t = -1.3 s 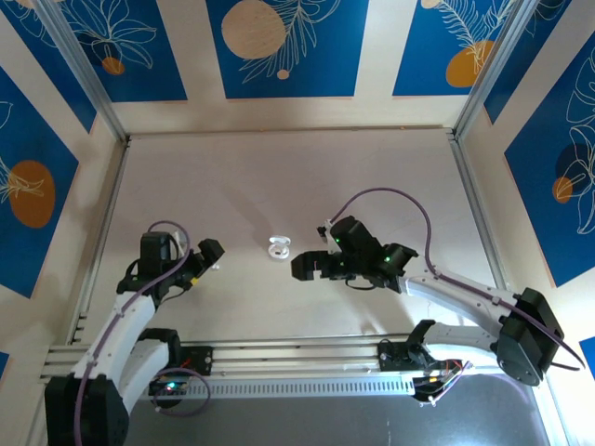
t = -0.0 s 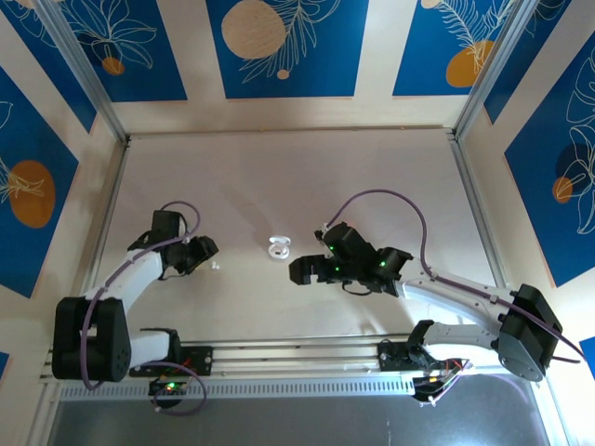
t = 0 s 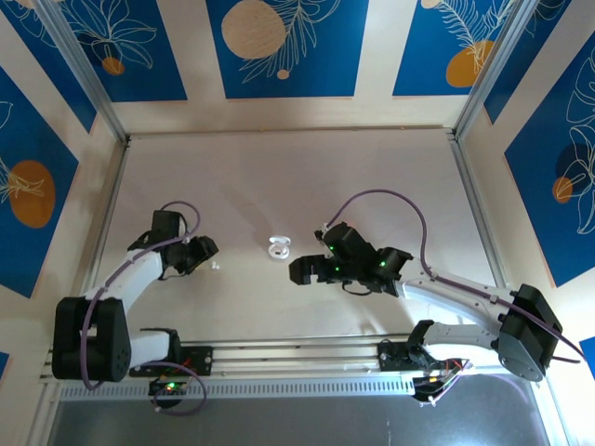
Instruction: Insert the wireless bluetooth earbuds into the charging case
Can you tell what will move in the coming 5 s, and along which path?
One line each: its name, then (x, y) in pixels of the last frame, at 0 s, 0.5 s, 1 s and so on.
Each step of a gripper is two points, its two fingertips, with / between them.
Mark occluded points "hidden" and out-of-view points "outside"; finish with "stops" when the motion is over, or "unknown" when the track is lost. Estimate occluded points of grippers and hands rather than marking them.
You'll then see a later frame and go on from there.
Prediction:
robot's left gripper: (203, 260)/(215, 251) (206, 261)/(217, 253) (208, 262)/(217, 256) (211, 265)/(220, 260) (213, 266)/(221, 260) (212, 265)/(221, 260) (213, 265)/(218, 261) (214, 263)/(217, 260) (218, 252)/(222, 251) (247, 241)/(251, 242) (267, 239)/(269, 240)
robot's right gripper: (294, 271)/(322, 267) (295, 271)/(323, 267) (294, 272)/(323, 269) (294, 272)/(323, 269) (294, 272)/(323, 269) (296, 273)/(325, 269) (296, 273)/(324, 270) (295, 274)/(324, 270) (297, 272)/(326, 269) (313, 263)/(340, 265) (333, 265)/(356, 271)

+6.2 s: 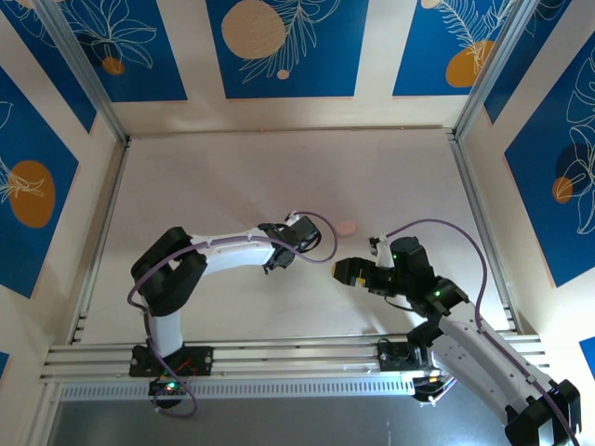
robot's left gripper: (273, 242)/(275, 243) (275, 245)/(276, 245) (274, 246)/(275, 247) (273, 246)/(276, 249) (271, 247)/(276, 251) (273, 241)/(280, 247) (250, 238)/(275, 249) (230, 258)/(261, 265) (235, 273)/(262, 276) (235, 265)/(260, 264) (237, 238)/(263, 235)
robot's right gripper: (333, 270)/(354, 276) (333, 270)/(353, 276) (333, 270)/(353, 276) (333, 269)/(353, 275) (333, 269)/(353, 275) (333, 269)/(353, 275) (330, 273)/(350, 277) (316, 287)/(338, 284) (311, 289)/(333, 285) (311, 288)/(333, 286) (320, 280)/(333, 281)

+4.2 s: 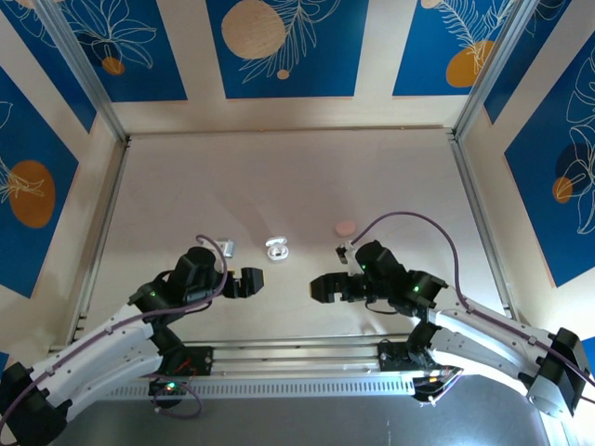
robot's left gripper: (235, 272)/(262, 274) (235, 261)/(260, 260) (240, 233)/(262, 230) (265, 219)/(269, 219) (267, 217)/(271, 217) (268, 221)/(272, 221) (270, 225)/(272, 225) (272, 237)/(274, 237) (271, 242)/(273, 241) (251, 225)/(263, 225) (217, 231)/(244, 235)
robot's right gripper: (311, 289)/(333, 286) (311, 288)/(333, 286) (324, 277)/(332, 278) (326, 271)/(326, 271) (299, 264)/(301, 265) (283, 263)/(284, 263) (284, 259)/(284, 259) (284, 258)/(284, 258) (286, 259)/(286, 259) (295, 252)/(302, 253) (325, 255)/(344, 255)

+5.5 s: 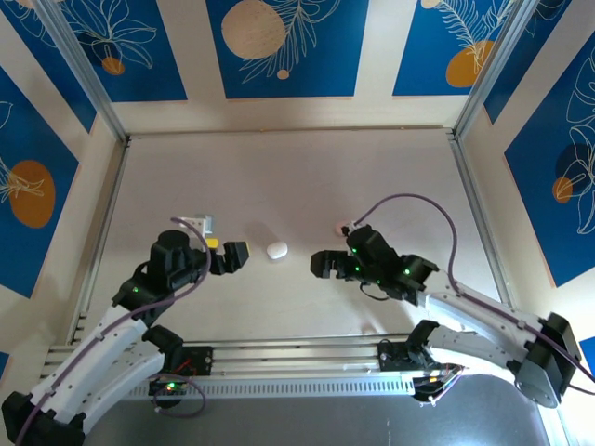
white charging case: (277, 250) (277, 250) (277, 250) (277, 250) (280, 249) (291, 242) (300, 237) (303, 237) hidden (304, 237) (304, 237)
robot's left gripper: (219, 241)/(246, 243) (210, 247)/(239, 248) (208, 245)/(237, 247) (208, 245)/(237, 247) (208, 245)/(237, 247) (208, 245)/(237, 247) (208, 245)/(237, 247) (213, 246)/(241, 248) (215, 245)/(242, 247) (199, 237)/(223, 241) (193, 233)/(225, 233)
robot's right gripper: (316, 261)/(345, 261) (281, 247)/(312, 242) (261, 253)/(290, 242) (264, 255)/(288, 245) (271, 252)/(289, 246) (282, 244)/(299, 240) (294, 238)/(312, 235) (295, 241)/(322, 237) (284, 246)/(316, 238) (297, 261)/(327, 247) (338, 248)/(369, 237)

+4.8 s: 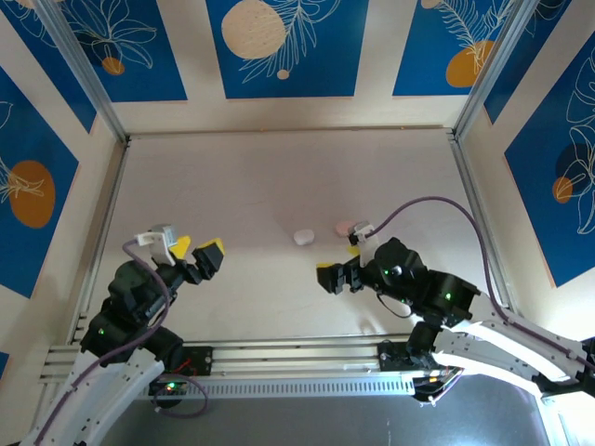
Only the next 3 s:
robot's left gripper: (191, 237)/(219, 239) (188, 222)/(222, 220) (159, 223)/(193, 217) (171, 218)/(203, 217) (178, 215)/(210, 217) (179, 209)/(210, 212) (179, 209)/(210, 212)
robot's right gripper: (319, 265)/(347, 248) (370, 226)/(403, 226) (411, 226)/(438, 239) (393, 220)/(422, 228) (385, 212)/(416, 214) (380, 202)/(410, 203) (380, 203)/(410, 204)

